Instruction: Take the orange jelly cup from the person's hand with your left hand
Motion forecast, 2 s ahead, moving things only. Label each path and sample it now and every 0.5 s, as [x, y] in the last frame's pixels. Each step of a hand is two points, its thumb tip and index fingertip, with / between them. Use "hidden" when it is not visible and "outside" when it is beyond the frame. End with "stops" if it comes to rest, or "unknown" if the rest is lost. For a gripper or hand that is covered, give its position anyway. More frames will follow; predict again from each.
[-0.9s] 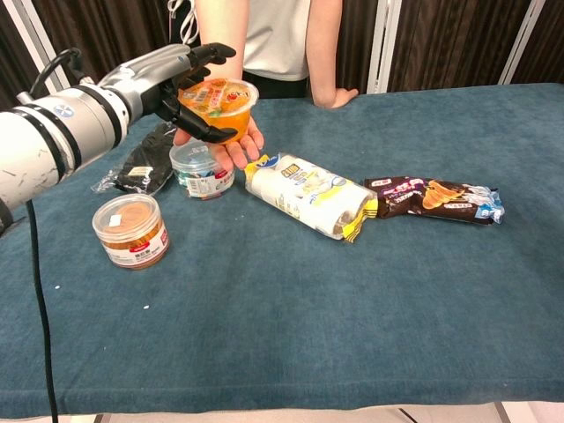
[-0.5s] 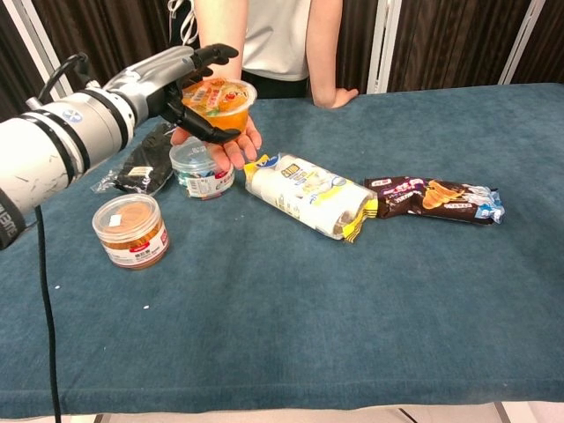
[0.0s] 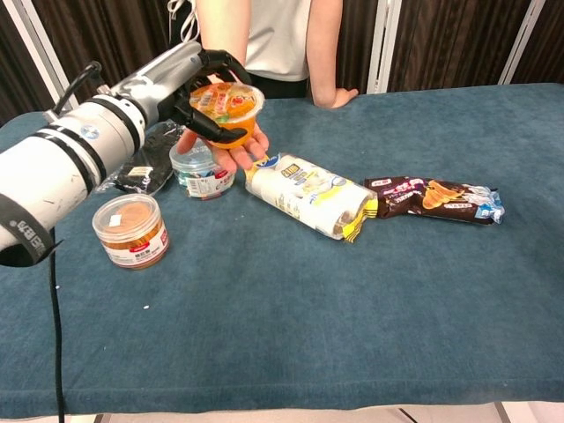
orange jelly cup: [226, 113] [196, 61] hidden hidden [1, 263]
left robot hand: [246, 132]/[250, 83] [222, 84]/[227, 23] outside outside outside
human hand on the left: [181, 151]/[233, 171] [169, 138]/[226, 152] [163, 130]/[225, 148] [158, 124]/[223, 145] [157, 123]/[223, 145]

